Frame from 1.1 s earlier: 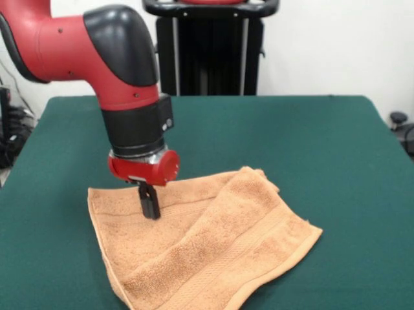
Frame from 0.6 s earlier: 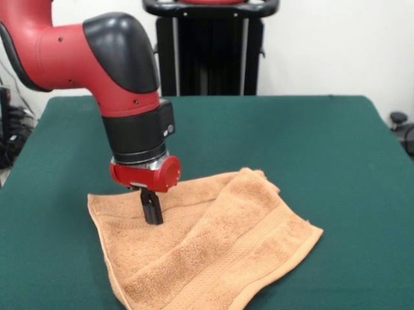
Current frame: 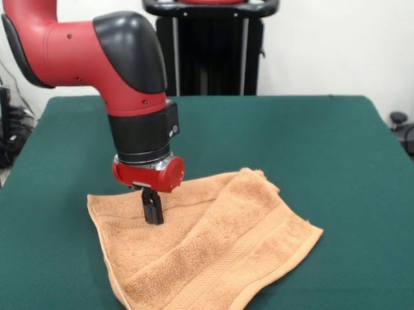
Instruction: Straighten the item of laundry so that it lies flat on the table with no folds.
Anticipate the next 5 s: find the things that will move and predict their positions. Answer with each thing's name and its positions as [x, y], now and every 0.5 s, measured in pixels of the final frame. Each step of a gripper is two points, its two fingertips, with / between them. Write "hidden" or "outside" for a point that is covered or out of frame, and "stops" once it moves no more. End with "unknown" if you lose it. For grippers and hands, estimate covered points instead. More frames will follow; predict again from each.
gripper: [156, 225]/[156, 225] [155, 222]/[155, 222] [149, 213]/[149, 213] [134, 202]/[134, 202] [132, 202]/[132, 202] [131, 203]/[131, 203] [131, 203]/[131, 203] [130, 204]/[130, 204] stops

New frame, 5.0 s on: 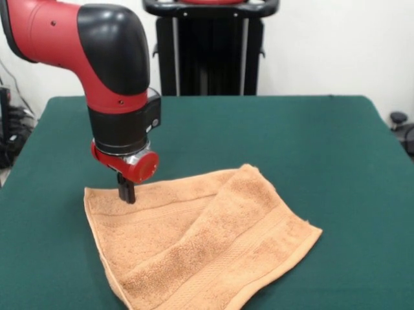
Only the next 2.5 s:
orange towel: [192, 237] [191, 236] [187, 230] [179, 218] [174, 212] [174, 212]
gripper: [128, 203]/[128, 203] [127, 202]/[127, 202] [119, 192]/[119, 192] [111, 171]/[111, 171] [105, 166]/[105, 166] [104, 166]/[104, 166]

